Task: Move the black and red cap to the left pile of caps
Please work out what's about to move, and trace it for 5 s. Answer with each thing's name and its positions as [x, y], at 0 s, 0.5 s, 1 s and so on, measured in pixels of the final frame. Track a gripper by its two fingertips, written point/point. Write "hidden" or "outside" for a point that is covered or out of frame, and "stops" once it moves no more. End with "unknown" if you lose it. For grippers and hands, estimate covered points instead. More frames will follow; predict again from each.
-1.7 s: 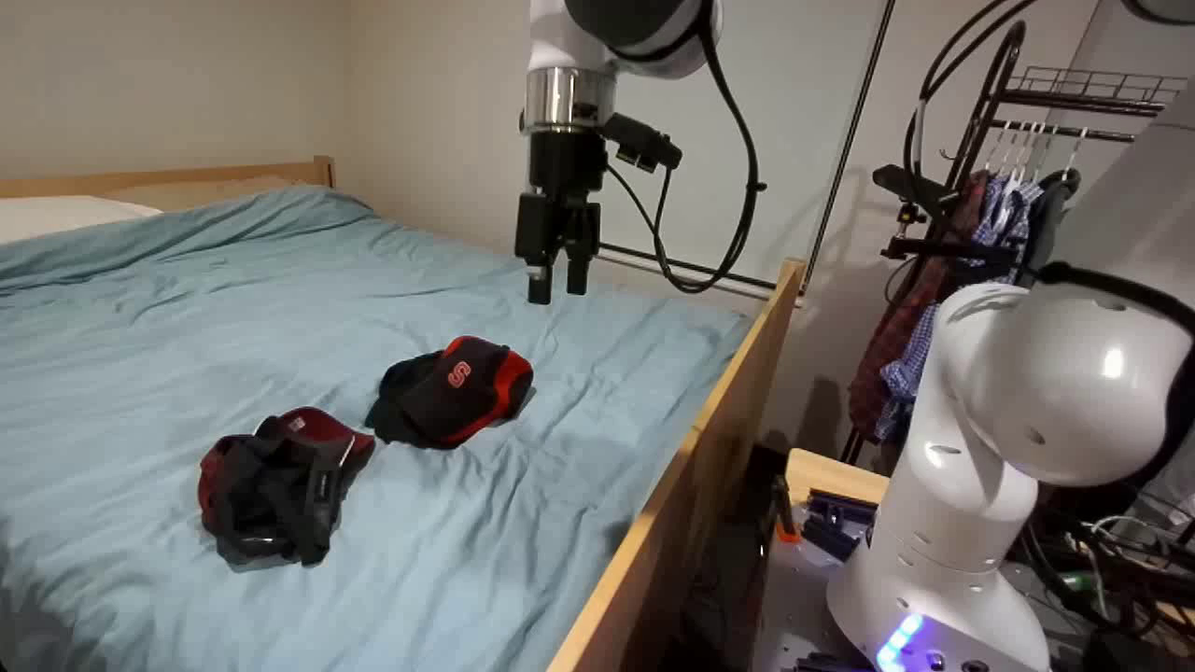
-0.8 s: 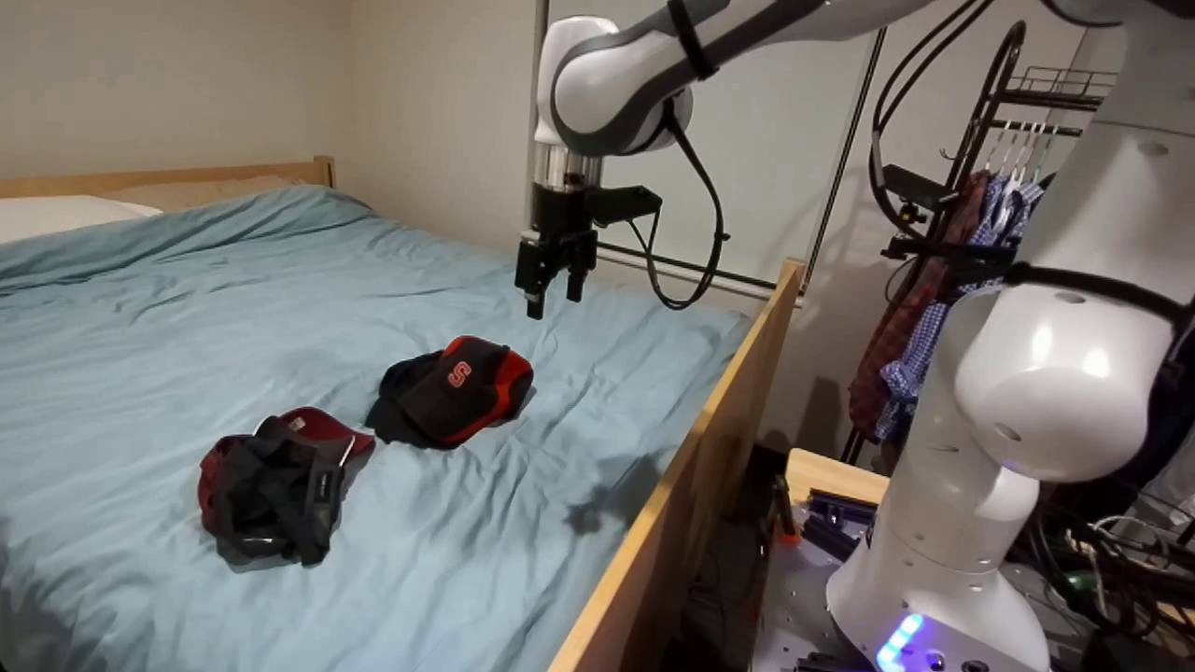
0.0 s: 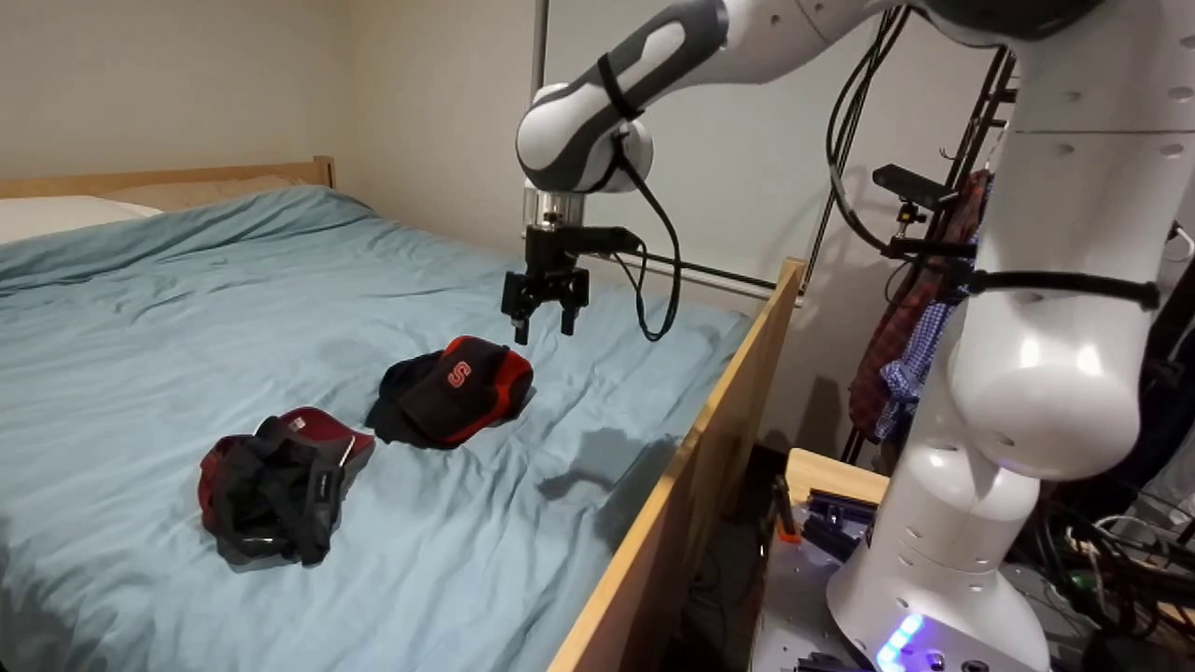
black and red cap: [461, 390] [461, 390] [461, 390] [461, 390] [462, 390] [465, 392] [467, 393] [468, 390] [456, 344] [434, 332] [413, 362]
gripper: [566, 335]/[524, 343] [550, 351]/[508, 354] [544, 353]/[502, 356] [521, 349]/[483, 359] [511, 343]/[476, 354] [511, 353]/[481, 364] [502, 361]/[486, 368] [495, 362]/[490, 363] [480, 313]/[478, 313] [442, 293]/[440, 294] [397, 343]/[395, 345]

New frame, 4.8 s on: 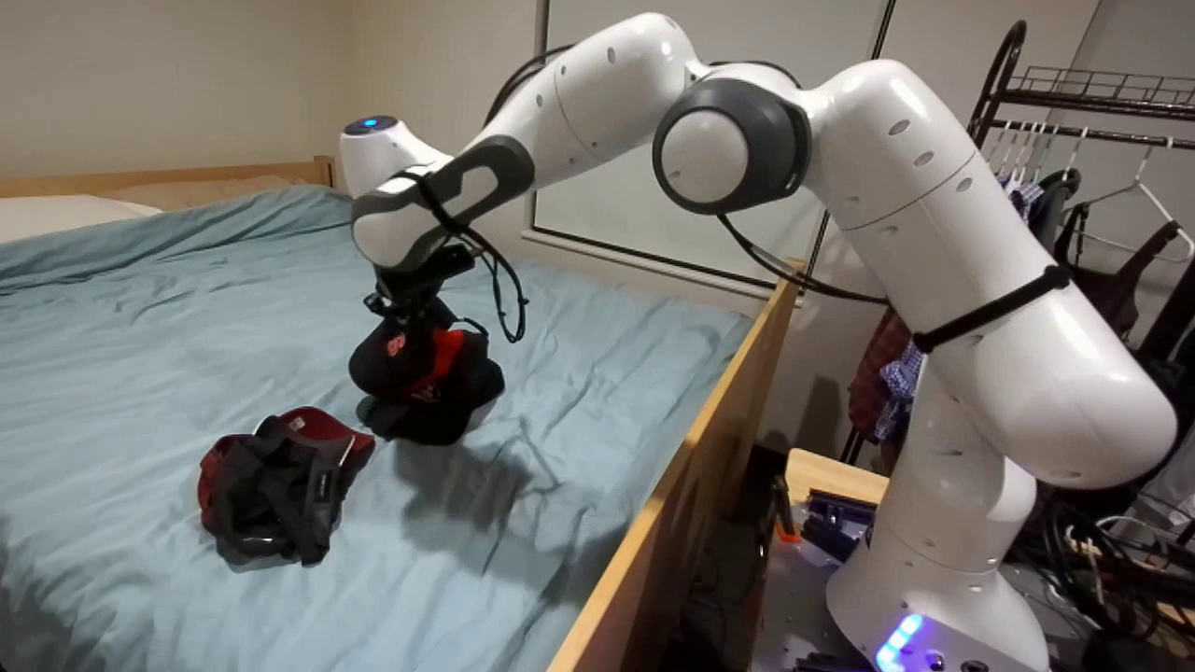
black and red cap: [413, 360] [413, 365] [414, 370] [410, 377] [349, 413] [320, 420] [317, 422] [317, 422] [316, 423] [309, 435] [302, 447]
gripper: [415, 329]/[413, 330] [427, 340]/[424, 341] [473, 341]/[471, 342] [388, 357]/[386, 359] [328, 414]/[326, 416] [280, 445]/[260, 462] [281, 362]/[229, 393] [409, 290]/[362, 309] [459, 339]/[421, 355] [418, 374]/[374, 386] [406, 408]/[360, 420]

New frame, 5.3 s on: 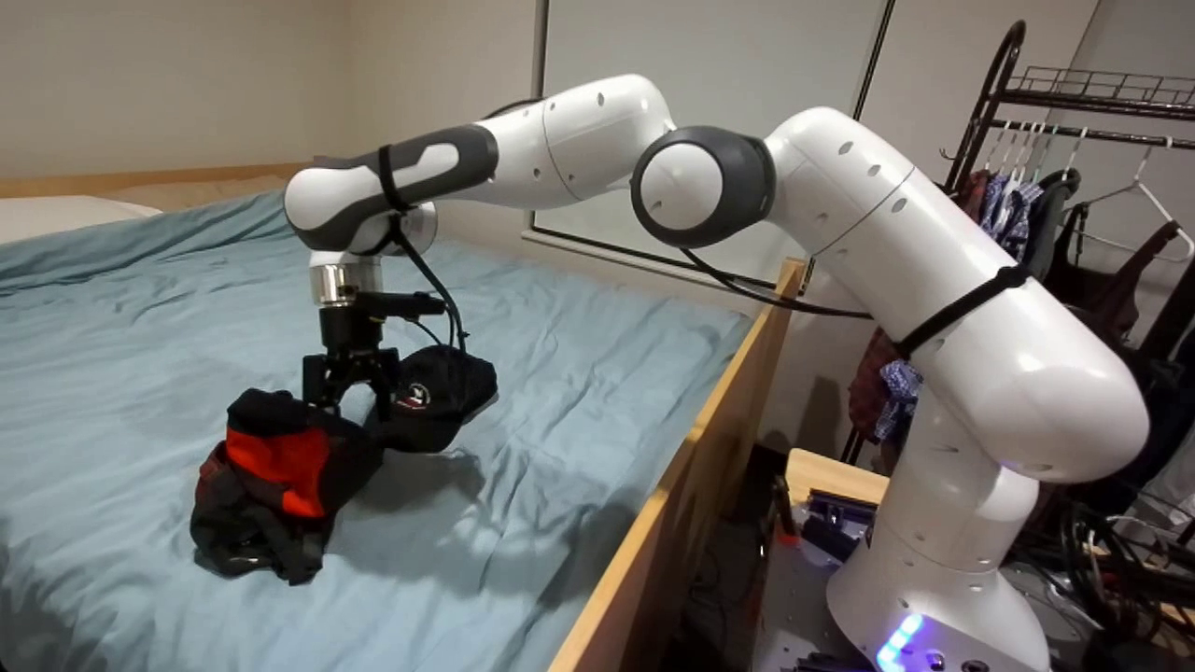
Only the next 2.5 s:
gripper: [387, 420]/[338, 434] [340, 455]/[288, 477] [330, 468]/[278, 493] [270, 401]/[215, 420] [265, 338]/[209, 350] [379, 275]/[334, 286]

